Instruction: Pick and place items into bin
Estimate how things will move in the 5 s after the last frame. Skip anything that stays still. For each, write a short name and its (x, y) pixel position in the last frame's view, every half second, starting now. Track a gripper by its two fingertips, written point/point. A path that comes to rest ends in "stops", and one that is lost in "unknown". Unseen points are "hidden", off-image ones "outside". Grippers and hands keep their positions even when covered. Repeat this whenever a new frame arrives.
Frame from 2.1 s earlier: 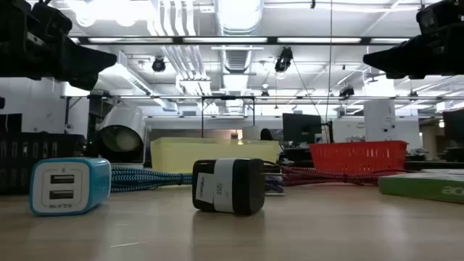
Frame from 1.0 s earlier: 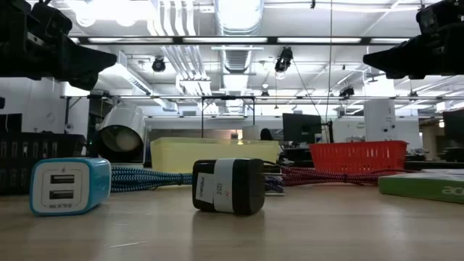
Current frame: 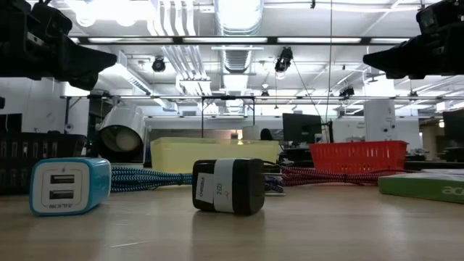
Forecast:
robot's left gripper: (114, 65)/(114, 65) (114, 65)/(114, 65) (114, 65)/(114, 65) (114, 65)/(114, 65) (114, 65)/(114, 65) (114, 65)/(114, 65) (114, 65)/(114, 65) (114, 65)/(114, 65) (114, 65)/(114, 65) (115, 46)/(115, 45) (109, 11)/(109, 11)
robot's right gripper: (362, 60)/(362, 60) (362, 59)/(362, 60) (362, 60)/(362, 60) (362, 60)/(362, 60) (362, 60)/(362, 60) (362, 60)/(362, 60) (362, 60)/(362, 60) (362, 60)/(362, 60) (362, 59)/(362, 59) (362, 57)/(362, 57) (366, 23)/(366, 23)

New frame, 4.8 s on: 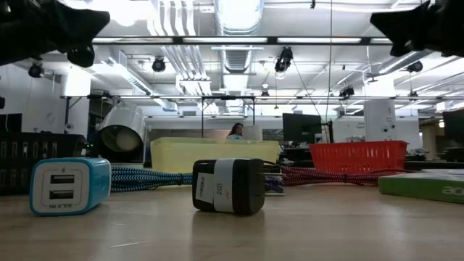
robot's left gripper: (111, 19)/(111, 19) (109, 11)/(109, 11) (115, 17)/(114, 17) (123, 11)/(117, 1) (126, 14)/(118, 2) (127, 23)/(118, 10) stops
robot's right gripper: (368, 18)/(368, 18) (363, 31)/(363, 31) (367, 13)/(366, 14) outside outside outside (377, 48)/(373, 57) (454, 107)/(448, 113) outside outside outside

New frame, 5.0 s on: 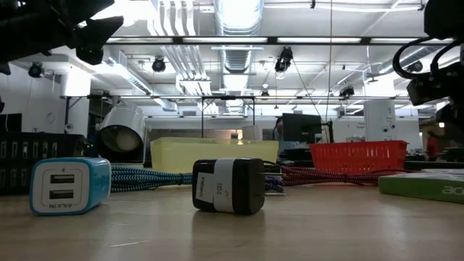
white and green Acer adapter box: (458, 175) (458, 175) (458, 175) (458, 175) (458, 175) (458, 175) (457, 174) (457, 173) (450, 154) (435, 136) (417, 122)
robot's right gripper: outside outside outside outside outside outside outside outside (457, 157)/(456, 158) (419, 136)/(418, 137) (396, 123)/(395, 123)

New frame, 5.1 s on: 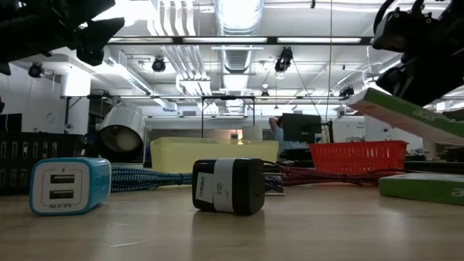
white and green Acer adapter box: (413, 119) (373, 87) (342, 58) (323, 56) (292, 59) (277, 80) (270, 87) stops
robot's left gripper: (128, 24)/(119, 11) (129, 26)/(120, 13) (130, 30)/(122, 18) (131, 27)/(123, 17) (131, 21)/(124, 12) (137, 23)/(132, 17) (147, 26)/(142, 22) (164, 27)/(162, 25) (191, 41)/(193, 41) (206, 53)/(209, 54) (222, 66)/(227, 68)
robot's right gripper: (391, 120)/(390, 120) (355, 93)/(354, 94) (330, 65)/(329, 65) (318, 58)/(317, 59) (292, 58)/(292, 58) (284, 77)/(285, 77) (278, 83)/(278, 82) stops

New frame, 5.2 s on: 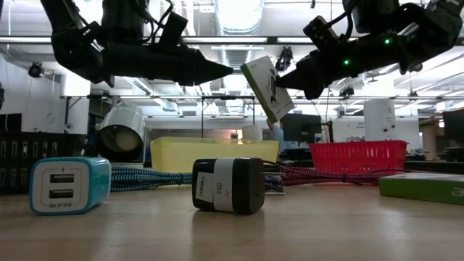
robot's left gripper: (224, 68)/(230, 70) (225, 69)/(230, 69) (234, 65)/(238, 60) (243, 75)/(248, 71) (249, 83)/(256, 80) (251, 78)/(258, 74) (251, 76)/(258, 73) (251, 76)/(258, 73) (253, 76)/(256, 75) (253, 78)/(254, 78) (253, 80)/(254, 79)

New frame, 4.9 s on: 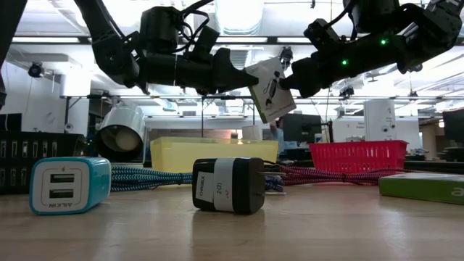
white and green Acer adapter box: (270, 90) (267, 90) (265, 91) (264, 93) (259, 91) (247, 83) (229, 78) (225, 81) (222, 82) (196, 100) (154, 92)
robot's left gripper: (253, 80)/(254, 80) (251, 82)/(251, 82) (249, 82)/(249, 82) (248, 83)/(248, 82) (246, 84)/(246, 84) (228, 66)/(229, 66) (214, 61)/(214, 61) (209, 63)/(209, 62) (206, 62)/(206, 61) (186, 76)/(186, 75) (151, 67)/(152, 66)
robot's right gripper: (279, 84)/(282, 83) (277, 85)/(284, 83) (278, 84)/(284, 81) (316, 80)/(326, 74) (318, 82)/(327, 74) (318, 82)/(327, 75) (318, 82)/(327, 75) (318, 82)/(327, 75) (292, 79)/(299, 73) (287, 85)/(292, 79) (277, 77)/(282, 72)

